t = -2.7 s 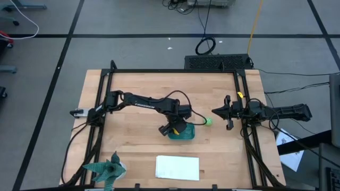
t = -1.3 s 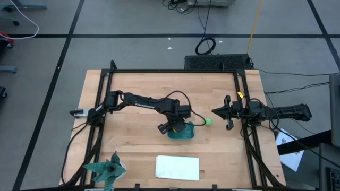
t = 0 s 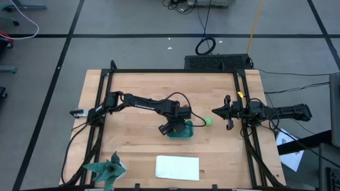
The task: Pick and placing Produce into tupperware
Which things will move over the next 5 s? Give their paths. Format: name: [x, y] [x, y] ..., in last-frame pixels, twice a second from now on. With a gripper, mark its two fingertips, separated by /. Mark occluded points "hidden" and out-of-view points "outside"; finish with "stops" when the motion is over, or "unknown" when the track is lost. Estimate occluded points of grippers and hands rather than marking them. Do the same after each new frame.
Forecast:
robot's left gripper: [180, 126]/[174, 130] [180, 125]/[173, 130] [179, 125]/[174, 129] [179, 124]/[174, 129] [180, 122]/[174, 128] [183, 119]/[177, 125] [181, 122]/[179, 123] [176, 119]/[176, 119] [174, 112]/[174, 112] [168, 105]/[168, 105] [148, 88]/[148, 88]

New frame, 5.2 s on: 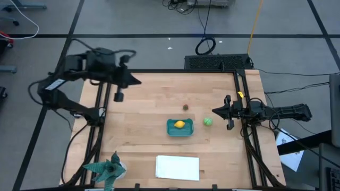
robot's left gripper: [141, 82]/[141, 82] [135, 84]/[135, 84] [146, 98]/[146, 98] [139, 100]/[139, 100] [138, 103]/[138, 103] [139, 105]/[139, 106] stops
robot's right gripper: [212, 111]/[212, 111] [212, 111]/[212, 111] [212, 111]/[212, 111] [212, 111]/[212, 111] [212, 111]/[212, 111] [213, 107]/[213, 107] [214, 104]/[214, 104] [213, 95]/[213, 95] [213, 90]/[213, 90] [206, 95]/[206, 95] [208, 102]/[208, 102]

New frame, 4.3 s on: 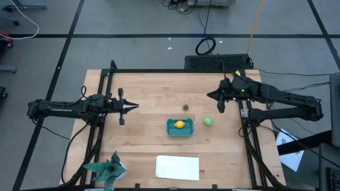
robot's right gripper: [208, 93]/[208, 93] [206, 99]/[206, 99] [211, 104]/[211, 104] [213, 109]/[213, 109] [214, 110]/[214, 110] [213, 111]/[213, 111] [211, 112]/[212, 109] [210, 114]/[213, 107] [208, 115]/[210, 108] [206, 117]/[210, 111] [205, 122]/[209, 116]

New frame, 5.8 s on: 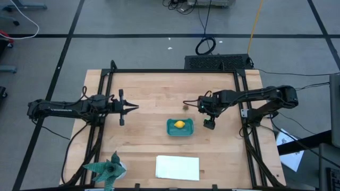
green toy cabbage half: [207, 120] [207, 120] [207, 120] [207, 120] [207, 120] [204, 119] [201, 118] stops
green toy cabbage half: [208, 123] [208, 123] [208, 123] [208, 123] [208, 123] hidden hidden [213, 130] stops

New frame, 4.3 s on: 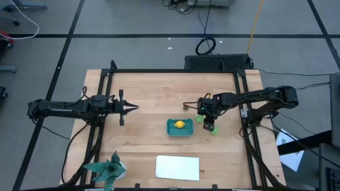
robot's right gripper: [204, 123]/[205, 120] [203, 125]/[204, 117] [200, 122]/[201, 112] [199, 120]/[201, 112] [197, 119]/[199, 111] [197, 121]/[199, 113] [197, 119]/[198, 113] stops

